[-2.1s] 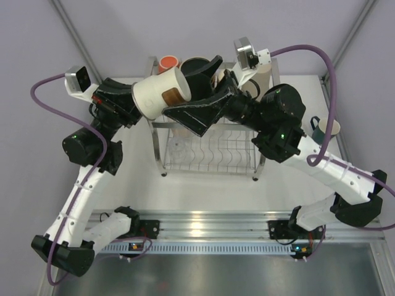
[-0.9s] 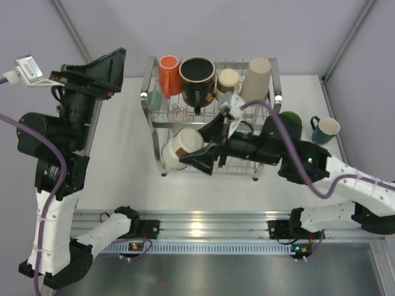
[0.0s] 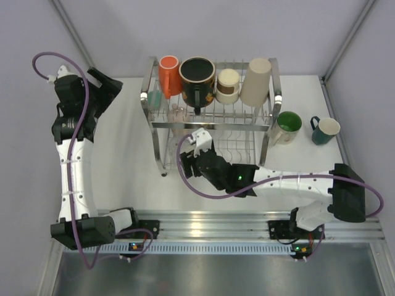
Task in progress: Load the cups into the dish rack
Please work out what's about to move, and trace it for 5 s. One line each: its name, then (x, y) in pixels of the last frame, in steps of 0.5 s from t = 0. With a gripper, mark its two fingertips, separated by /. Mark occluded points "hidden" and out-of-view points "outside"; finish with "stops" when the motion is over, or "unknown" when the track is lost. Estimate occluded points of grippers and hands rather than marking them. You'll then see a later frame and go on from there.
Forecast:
cream cup with brown patch: (195, 163) (200, 155) (202, 151) (204, 146) (208, 140) (210, 137) (210, 137) (208, 136) (207, 135) (208, 133) (209, 131)
two-tier metal dish rack: (211, 116) (212, 115) (212, 114) (212, 113) (213, 111) (214, 107) stops
orange mug: (169, 76) (170, 75) (171, 74) (171, 73) (172, 71) stops
black floral mug: (197, 83) (198, 81) (198, 80) (199, 79) (199, 77) (201, 73) stops
cream cup with brown patch: (228, 86) (228, 84) (228, 83) (228, 82) (229, 79) (230, 75) stops
tall beige tumbler: (256, 83) (256, 80) (256, 79) (256, 78) (256, 74) (257, 69) stops
clear glass: (178, 149) (178, 148) (179, 147) (179, 147) (180, 145) stops
robot's left gripper: (107, 101)/(120, 83) (107, 100)/(120, 82) (109, 103)/(122, 86) (110, 104)/(123, 87) (112, 105)/(125, 88) (116, 110)/(128, 95) (117, 111)/(130, 97) (120, 115)/(133, 102) (121, 118)/(133, 103) stops
robot's right gripper: (183, 161)/(198, 153) (188, 155)/(203, 149) (189, 150)/(205, 147) (196, 145)/(212, 145) (199, 137)/(215, 138) (199, 136)/(215, 137) (199, 141)/(220, 140) (210, 148)/(210, 148) (204, 147)/(204, 147) (202, 136)/(202, 136) (203, 132)/(203, 132)

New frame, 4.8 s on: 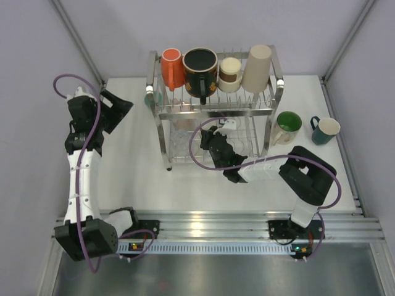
cream cup with brown patch: (209, 131) (209, 129) (209, 126) (209, 121) stops
mint green cup: (154, 100) (154, 100) (154, 100) (154, 100) (154, 100) (154, 100) (154, 100) (151, 103) (139, 99) (126, 93) (112, 89)
robot's left gripper: (120, 118)/(131, 104) (123, 123)/(134, 109) (124, 123)/(135, 109) (128, 126)/(138, 113) (134, 118)/(144, 107) (139, 112)/(148, 102) (145, 110)/(151, 103) (150, 109)/(150, 108) (122, 101)/(122, 101) (123, 97)/(123, 97) (103, 98)/(104, 97)
robot's right gripper: (203, 130)/(203, 130) (207, 136)/(207, 136) (206, 129)/(206, 129) (205, 124)/(205, 124) (202, 124)/(202, 124) (202, 134)/(202, 134) (198, 141)/(198, 141) (187, 153)/(188, 153) (180, 164)/(182, 162) (181, 169)/(187, 157) (183, 156)/(192, 144)

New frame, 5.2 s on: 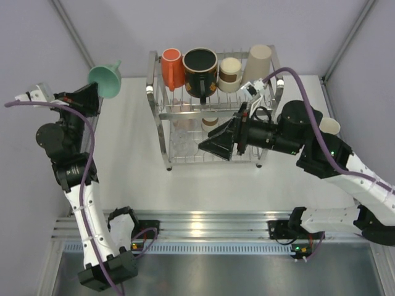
mint green cup: (105, 81) (140, 122) (160, 161) (164, 169) (163, 169) (163, 168) (161, 164) (161, 162) (163, 161) (165, 158) (169, 153)
robot's left gripper: (93, 82)/(94, 82) (120, 115)/(122, 116) (142, 150)/(143, 152) (148, 158)/(149, 160) (147, 156)/(148, 158) (148, 155)/(149, 156) (146, 149)/(147, 151) (147, 150)/(148, 152) (149, 152)/(151, 154) (150, 153)/(151, 155) (146, 138)/(151, 145)
robot's right gripper: (199, 145)/(208, 134) (208, 171)/(213, 161) (195, 167)/(197, 166) (184, 164)/(186, 165) (177, 174)/(180, 176) (175, 181)/(175, 182) (173, 181)/(173, 183) (175, 185)/(175, 186) (178, 178)/(178, 180) (177, 178)/(177, 178) (180, 164)/(180, 165)

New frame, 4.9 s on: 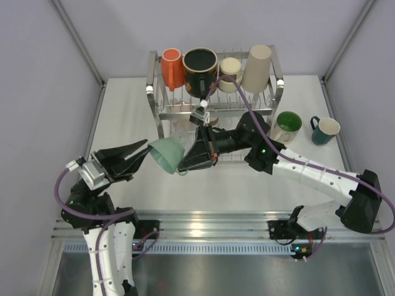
cream cup with brown patch: (210, 123) (210, 123) (210, 123) (210, 123) (210, 123) (210, 122) (213, 121) (217, 121) (218, 121) (220, 117) (220, 117)
mint green cup: (167, 155) (182, 149) (203, 154) (204, 147) (205, 140) (203, 137) (205, 137) (208, 137) (210, 140) stops
robot's left gripper: (147, 139)/(151, 145) (129, 121)/(150, 139) (110, 104)/(130, 100) (105, 117)/(123, 105) (108, 124)/(125, 111) (109, 126)/(126, 113) (108, 126)/(125, 113) (107, 126)/(124, 114) (110, 126)/(127, 114) (115, 126)/(131, 115) (135, 137)/(149, 133)
robot's right gripper: (178, 168)/(178, 168) (191, 163)/(191, 163) (206, 167)/(207, 166) (207, 160)/(208, 159) (208, 153)/(209, 153) (206, 149)/(207, 149) (208, 150)/(211, 150) (208, 149)/(213, 149) (219, 153)/(226, 153) (222, 138)/(222, 138) (214, 144)/(214, 144)

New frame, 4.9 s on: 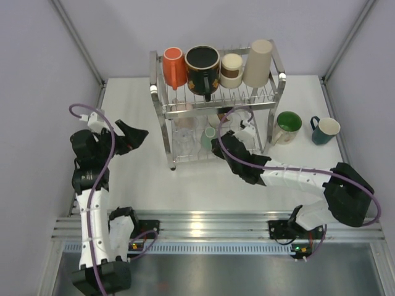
two-tier metal dish rack: (217, 104) (217, 104) (217, 104) (217, 104) (215, 106) (212, 108) stops
tall beige tumbler: (258, 64) (258, 64) (258, 64) (258, 64) (257, 66) (255, 71) stops
robot's left gripper: (133, 137)/(147, 131) (143, 140)/(155, 139) (159, 138)/(171, 138) (155, 135)/(168, 134) (158, 130)/(167, 129) (159, 129)/(165, 128) (156, 129)/(163, 128) stops
robot's right gripper: (213, 141)/(213, 141) (234, 147)/(234, 147) (276, 132)/(276, 132) (303, 117)/(303, 117) (273, 113)/(273, 114) (262, 132)/(262, 132) (257, 125)/(257, 125) (240, 122)/(240, 122) (234, 117)/(234, 117) (236, 118)/(236, 119) (232, 119)/(232, 119)

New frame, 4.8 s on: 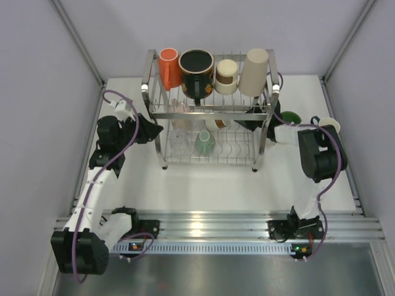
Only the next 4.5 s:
cream cup with brown patch: (217, 122) (217, 121) (214, 119) (212, 117) stops
mint green cup: (205, 143) (204, 142) (203, 141) (202, 139) (200, 137) (198, 136) (199, 136) stops
two-tier metal dish rack: (210, 109) (209, 109) (207, 107) (206, 105) (204, 103) (202, 102) (203, 102) stops
orange mug: (169, 68) (169, 68) (167, 67) (165, 66) (163, 65) (160, 63) (161, 63) stops
black floral mug: (196, 75) (196, 75) (194, 73) (192, 71) (190, 69) (187, 68) (188, 68) stops
cream cup with brown patch: (226, 77) (226, 76) (224, 74) (221, 72) (219, 70) (216, 69) (217, 68) stops
tall beige tumbler: (254, 73) (253, 72) (250, 69) (248, 66) (245, 64) (243, 63) (244, 62) stops
pale pink mug: (180, 115) (180, 115) (178, 114) (177, 113) (175, 112) (173, 111) (174, 111) (174, 112) stops
robot's left gripper: (157, 128)/(163, 127) (157, 127)/(162, 126) (156, 127)/(162, 126) (155, 126)/(160, 125) (154, 125)/(160, 124) (149, 123)/(155, 122) (153, 124)/(158, 123) (153, 125)/(158, 124) (153, 125)/(158, 124) (155, 126)/(161, 125)
robot's right gripper: (234, 120)/(234, 120) (228, 119)/(228, 119) (226, 116)/(226, 116) (222, 112)/(222, 112) (219, 106)/(219, 107) (214, 122)/(215, 123) (229, 116)/(230, 118) (259, 105)/(261, 108) (263, 118)/(267, 122) (222, 145)/(222, 145)

